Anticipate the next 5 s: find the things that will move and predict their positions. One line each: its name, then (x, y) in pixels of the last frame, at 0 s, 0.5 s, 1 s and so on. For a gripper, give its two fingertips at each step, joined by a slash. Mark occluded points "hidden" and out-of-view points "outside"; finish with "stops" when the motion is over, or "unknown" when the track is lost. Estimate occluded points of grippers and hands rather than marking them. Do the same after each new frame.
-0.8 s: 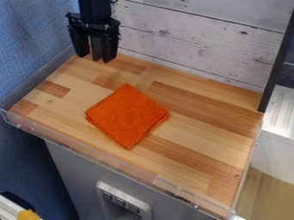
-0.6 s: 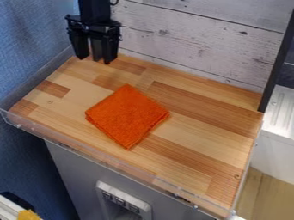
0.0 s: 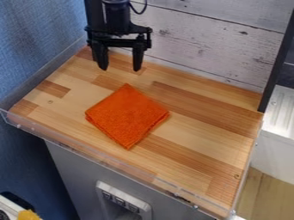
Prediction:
orange folded cloth: (127, 115) (127, 115) (127, 115) (127, 115) (127, 115) (127, 115) (127, 115) (127, 115) (135, 102) (143, 89) (145, 83)
black robot gripper: (104, 70)/(136, 71) (120, 73)/(152, 71) (125, 82)/(147, 80) (131, 91)/(142, 89) (133, 105)/(139, 104) (134, 119)/(139, 118) (133, 125)/(139, 124) (132, 127)/(138, 127) (136, 115)/(142, 115) (140, 101)/(146, 101) (140, 93)/(145, 94)

